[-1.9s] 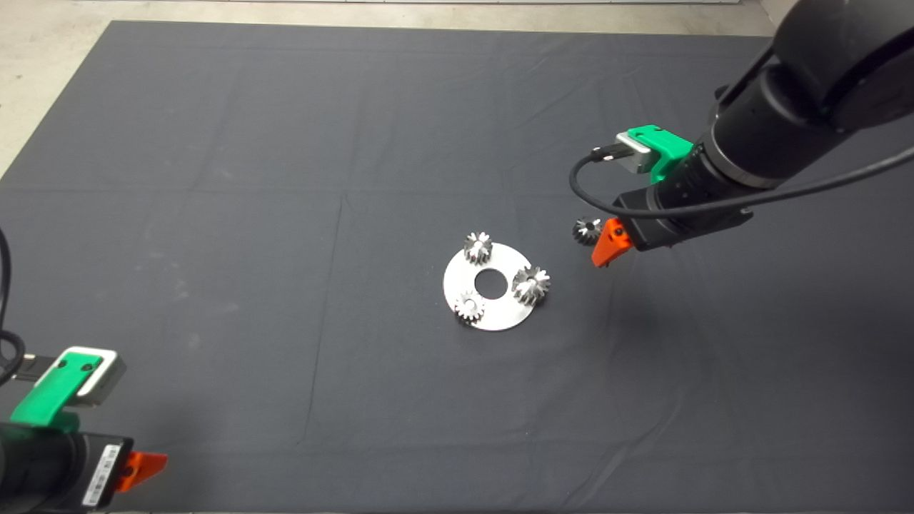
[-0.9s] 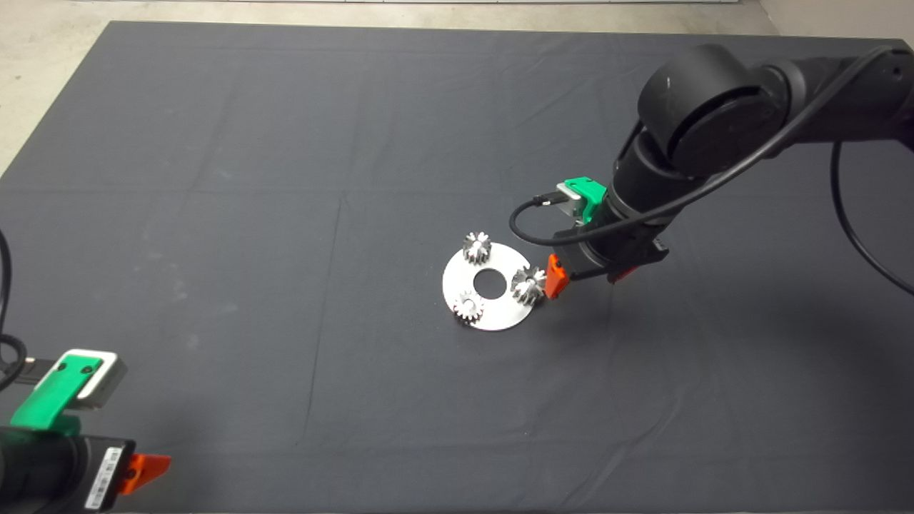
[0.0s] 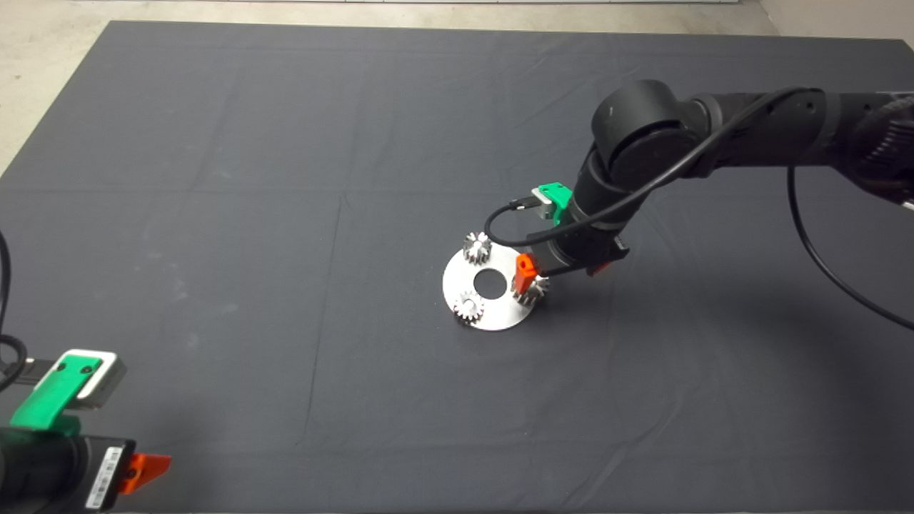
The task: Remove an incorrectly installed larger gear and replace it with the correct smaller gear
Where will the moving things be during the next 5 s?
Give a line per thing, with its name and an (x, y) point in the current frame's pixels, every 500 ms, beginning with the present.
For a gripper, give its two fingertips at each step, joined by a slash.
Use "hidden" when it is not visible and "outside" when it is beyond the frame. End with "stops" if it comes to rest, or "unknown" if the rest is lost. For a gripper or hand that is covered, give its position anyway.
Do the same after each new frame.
left gripper: (171, 457)/(166, 464) (175, 449)/(169, 457) (178, 441)/(172, 449) (181, 440)/(175, 448) (184, 440)/(178, 448) (187, 440)/(181, 448) (187, 441)/(181, 450) (187, 445)/(182, 454) (188, 445)/(182, 454) (191, 446)/(185, 455) (197, 445)/(191, 454)
right gripper: (520, 293)/(587, 274) (508, 290)/(574, 271) (497, 287)/(562, 267) (497, 289)/(559, 270) (498, 291)/(557, 272) (500, 293)/(556, 275) (501, 297)/(559, 280) (504, 299)/(559, 282) (503, 299)/(555, 282) (506, 290)/(556, 273) (508, 283)/(558, 266)

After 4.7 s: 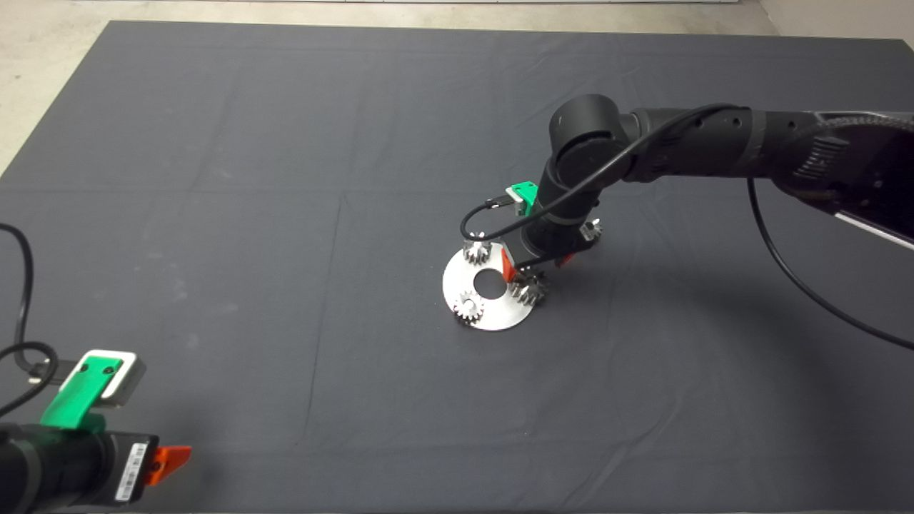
larger silver bevel gear: (530, 286) (530, 286) (530, 286) (530, 286) (530, 286) (530, 286) (530, 286) (523, 275) (514, 261) (510, 247) (583, 246)
left gripper: (193, 447)/(187, 455) (201, 444)/(195, 453) (203, 444)/(197, 453) (204, 443)/(198, 452) (205, 443)/(200, 451) (206, 451)/(200, 460) (206, 450)/(200, 459) (212, 450)/(206, 458) (220, 450)/(215, 458) (227, 450)/(223, 458) (228, 450)/(224, 458)
right gripper: (508, 283)/(558, 266) (507, 283)/(558, 266) (507, 281)/(557, 264) (508, 285)/(558, 269) (508, 290)/(559, 274) (512, 291)/(558, 277) (513, 293)/(551, 279) (506, 284)/(543, 269) (496, 270)/(535, 255) (491, 255)/(531, 240) (566, 247)/(606, 240)

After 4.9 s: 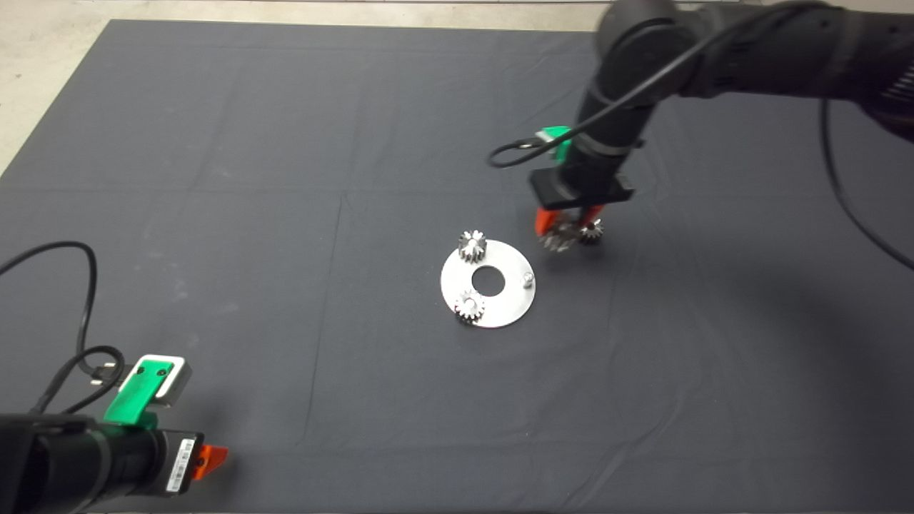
larger silver bevel gear: (557, 233) (649, 279) (644, 287) (640, 292) stops
right gripper: (540, 236)/(580, 227) (632, 276)/(672, 273) (627, 284)/(667, 281) (622, 289)/(662, 284) (606, 291)/(656, 286) (586, 268)/(641, 259) (568, 214)/(630, 206) (565, 210)/(626, 202) (564, 213)/(623, 206) (564, 226)/(621, 220) (566, 231)/(619, 224)

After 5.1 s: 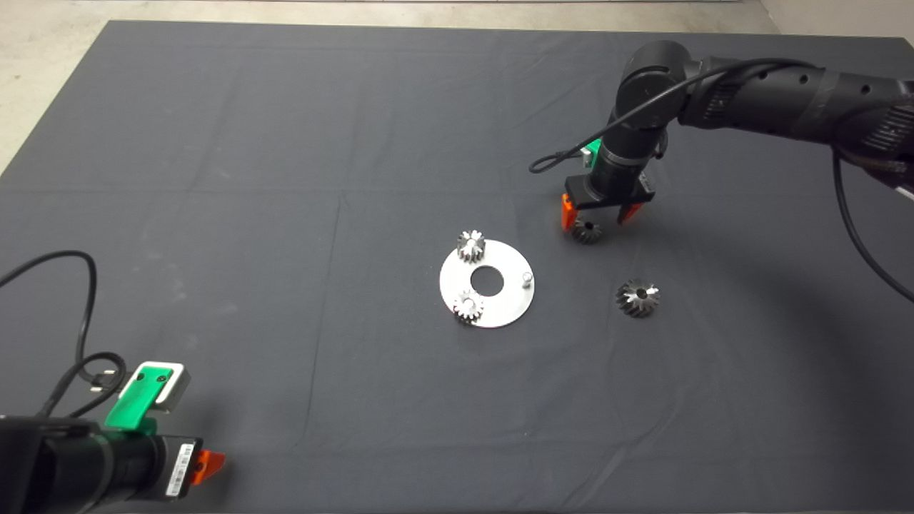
smaller silver bevel gear: (587, 230) (587, 230) (588, 230) (581, 231) (575, 231) (575, 231) (573, 226) (570, 206) (553, 217) (530, 242) (525, 257)
left gripper: (226, 455)/(221, 464) (226, 455)/(221, 464) (226, 455)/(221, 464) (226, 455)/(221, 464) (226, 455)/(221, 464) (226, 455)/(221, 464) (227, 456)/(223, 465) (234, 459)/(229, 466) (233, 470)/(229, 477) (230, 484)/(226, 493) (230, 490)/(226, 498)
right gripper: (567, 231)/(618, 224) (568, 238)/(616, 231) (568, 240)/(611, 233) (561, 239)/(599, 232) (554, 238)/(590, 231) (556, 238)/(589, 230) (556, 232)/(587, 224) (552, 211)/(584, 203) (536, 221)/(568, 211) (513, 247)/(545, 235) (508, 262)/(539, 249)

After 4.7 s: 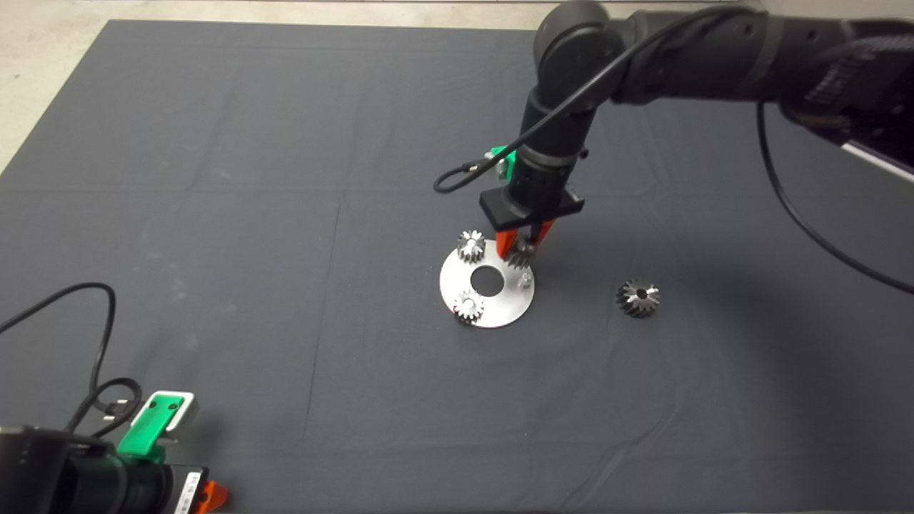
smaller silver bevel gear: (520, 254) (529, 260) (539, 266) (536, 260) (531, 255) (524, 250) (521, 249) (524, 257) (526, 263) stops
right gripper: (503, 258)/(534, 246) (512, 264)/(543, 252) (521, 270)/(552, 259) (520, 265)/(549, 253) (515, 259)/(544, 248) (509, 256)/(538, 244) (506, 254)/(536, 244) (508, 261)/(538, 251) (510, 266)/(540, 256) (511, 269)/(541, 259) (511, 274)/(542, 263)

